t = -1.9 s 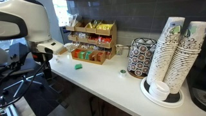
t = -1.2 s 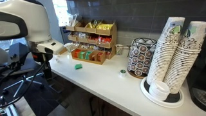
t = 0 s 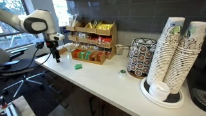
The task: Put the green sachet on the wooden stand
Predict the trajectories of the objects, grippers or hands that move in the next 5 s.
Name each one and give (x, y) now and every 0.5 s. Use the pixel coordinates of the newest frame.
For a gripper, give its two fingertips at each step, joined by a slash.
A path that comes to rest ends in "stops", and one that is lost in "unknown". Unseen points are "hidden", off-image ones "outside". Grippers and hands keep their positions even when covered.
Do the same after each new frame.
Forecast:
green sachet: (78, 66) (78, 66) (78, 66) (78, 66) (78, 66) (78, 66) (78, 66) (78, 65) (78, 64) (79, 63) (78, 61)
gripper: (59, 62)/(55, 58) (59, 62)/(55, 58) (65, 61)/(62, 57) (72, 63)/(69, 59) (76, 65)/(73, 61) (78, 67)/(76, 63) (78, 68)/(76, 65) (77, 68)/(77, 65) (78, 67)/(77, 65) (78, 66)/(78, 65) (78, 65)/(78, 63)

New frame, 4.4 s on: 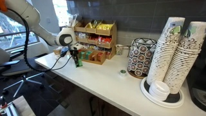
green sachet: (79, 64) (78, 62) (78, 60) (78, 58) (79, 56) (81, 54) (84, 53) (86, 53) (87, 53) (87, 54) (87, 55)
gripper: (78, 66)/(78, 65) (78, 66)/(78, 63) (78, 64)/(78, 63) (78, 58)/(78, 58) (78, 57)/(78, 56) (80, 54)/(80, 54) (84, 52)/(84, 52) (86, 51)/(86, 51) (86, 53)/(86, 53) (86, 54)/(87, 52) (85, 55)/(88, 50)

